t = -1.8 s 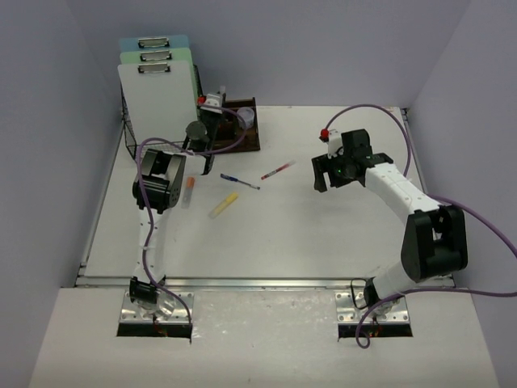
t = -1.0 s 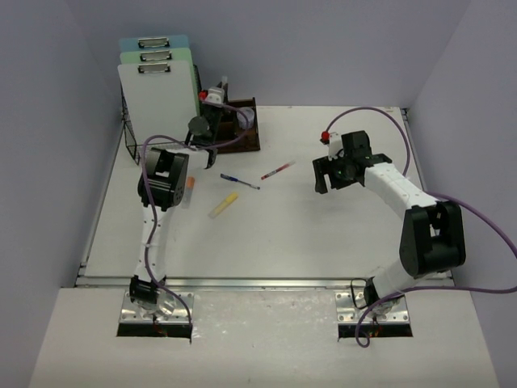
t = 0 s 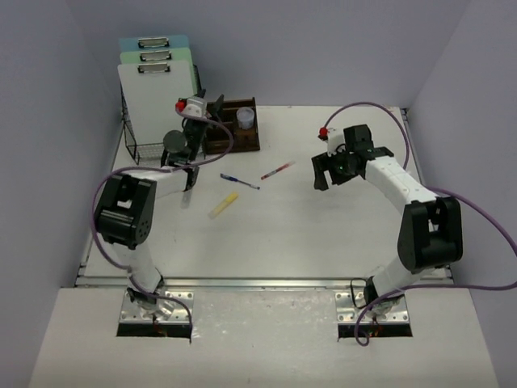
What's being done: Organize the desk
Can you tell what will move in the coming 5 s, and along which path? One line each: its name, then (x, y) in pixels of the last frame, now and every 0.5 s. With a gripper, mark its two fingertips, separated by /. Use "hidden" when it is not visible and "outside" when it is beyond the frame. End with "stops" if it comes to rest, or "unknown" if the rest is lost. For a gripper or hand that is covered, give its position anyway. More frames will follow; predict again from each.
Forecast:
red pen: (278, 170) (278, 170) (278, 172) (284, 183) (290, 184) (289, 195) (282, 202) (279, 205) (279, 204) (243, 144) (228, 116)
robot's left gripper: (207, 89)/(221, 94) (210, 109)/(229, 123) (220, 144)/(236, 160) (219, 146)/(236, 163) (214, 140)/(232, 162) (261, 192)/(257, 216) (291, 212)/(285, 226) (293, 213)/(291, 218) (292, 213)/(292, 215) (259, 145)/(260, 146) (228, 82)/(228, 83)
robot's right gripper: (316, 186)/(334, 178) (296, 168)/(303, 152) (274, 184)/(273, 169) (277, 184)/(277, 182) (286, 187)/(286, 187) (285, 199)/(285, 199) (277, 202)/(277, 202) (276, 200)/(276, 200) (275, 199)/(277, 201) (314, 133)/(322, 153) (320, 145)/(331, 160)

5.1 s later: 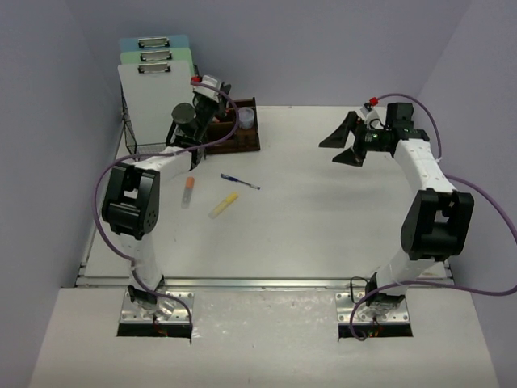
red pen: (226, 112) (224, 113) hidden hidden hidden (214, 117) stops
blue pen: (240, 181) (240, 181) (240, 181) (240, 181) (240, 181) (239, 182) (237, 186) (269, 179) (257, 151) (243, 157) (239, 147)
robot's left gripper: (227, 82)/(228, 83) (225, 83)/(226, 84) (222, 89)/(228, 92) (204, 70)/(221, 77) (167, 87)/(189, 94) (174, 104)/(193, 112) (176, 109)/(195, 116) (181, 116)/(199, 122) (212, 139)/(222, 140) (233, 139)/(239, 141) (238, 127)/(238, 127)
robot's right gripper: (321, 145)/(332, 159) (321, 150)/(333, 160) (321, 153)/(335, 160) (283, 161)/(296, 149) (256, 180)/(261, 169) (253, 188)/(257, 179) (251, 191)/(251, 189) (280, 187)/(280, 187) (263, 166)/(263, 166) (249, 175)/(249, 175) (247, 185)/(258, 175)

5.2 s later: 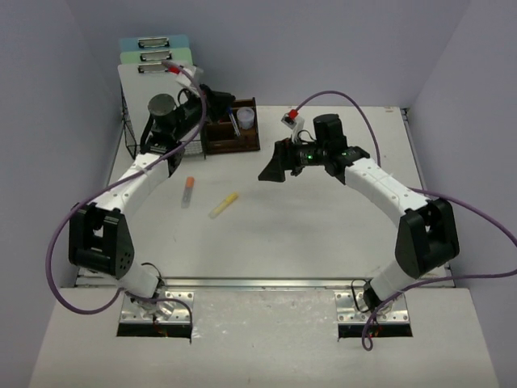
blue pen: (233, 120) (219, 112) hidden (213, 116) hidden (213, 116) (213, 116) (213, 116) (213, 116) hidden hidden
yellow highlighter: (224, 205) (224, 205) (224, 205) (224, 205) (224, 205) (224, 205) (224, 205) (223, 205) (231, 189) (232, 146) hidden
robot's left gripper: (231, 94)/(232, 95) (222, 85)/(223, 86) (225, 84)/(226, 84) (216, 86)/(233, 93) (228, 128)/(243, 145) (232, 174)/(244, 189) (225, 187)/(237, 202) (229, 194)/(234, 201) (239, 198)/(241, 201) (220, 103)/(225, 105) (222, 105)/(226, 106)
robot's right gripper: (259, 178)/(272, 170) (273, 183)/(287, 175) (274, 184)/(287, 175) (275, 186)/(290, 177) (281, 191)/(296, 180) (288, 199)/(304, 188) (290, 201)/(306, 191) stops

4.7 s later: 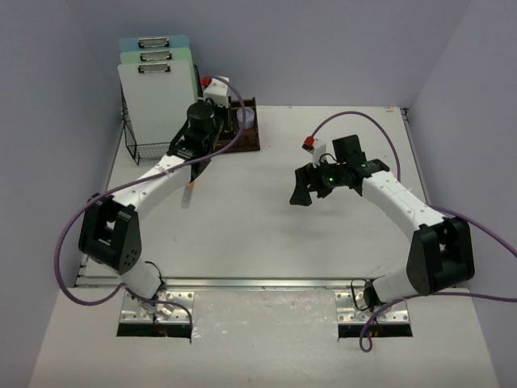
yellow highlighter: (229, 123) hidden hidden hidden hidden (223, 136) (220, 137) stops
orange highlighter: (188, 192) (188, 192) (188, 192) (188, 192) (188, 192) (188, 192) (188, 192) (188, 192) (188, 192) (196, 197) (203, 201)
robot's left gripper: (221, 103)/(226, 104) (222, 104)/(226, 105) (224, 110)/(229, 111) (227, 116)/(231, 117) (221, 117)/(236, 121) (182, 114)/(199, 115) (185, 181)/(200, 182) (180, 185)/(194, 185) (193, 185)/(201, 186) (209, 196)/(216, 200) (217, 190)/(225, 197)

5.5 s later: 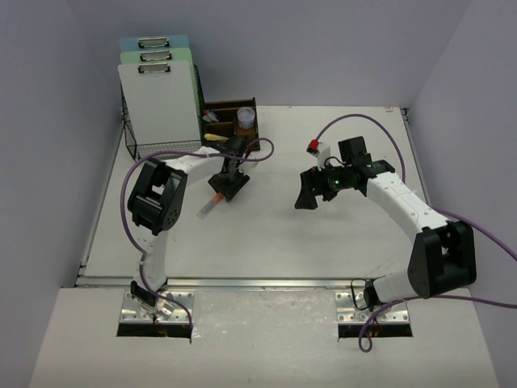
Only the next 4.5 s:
orange highlighter: (211, 205) (211, 211) (218, 200) (228, 124) (225, 123) (221, 123) hidden (227, 135) stops
robot's left gripper: (220, 194)/(228, 201) (223, 203)/(227, 207) (228, 190)/(232, 193) (228, 109)/(232, 111) (227, 104)/(232, 106) (221, 106)/(226, 108) (224, 114)/(229, 115) (220, 111)/(233, 112) (186, 63)/(215, 66) (174, 145)/(202, 152)
robot's right gripper: (296, 206)/(311, 195) (296, 206)/(312, 195) (297, 207)/(312, 196) (297, 205)/(312, 194) (296, 205)/(311, 194) (297, 204)/(312, 194) (298, 205)/(314, 195) (299, 205)/(314, 195) (299, 201)/(316, 190) (309, 194)/(331, 185)

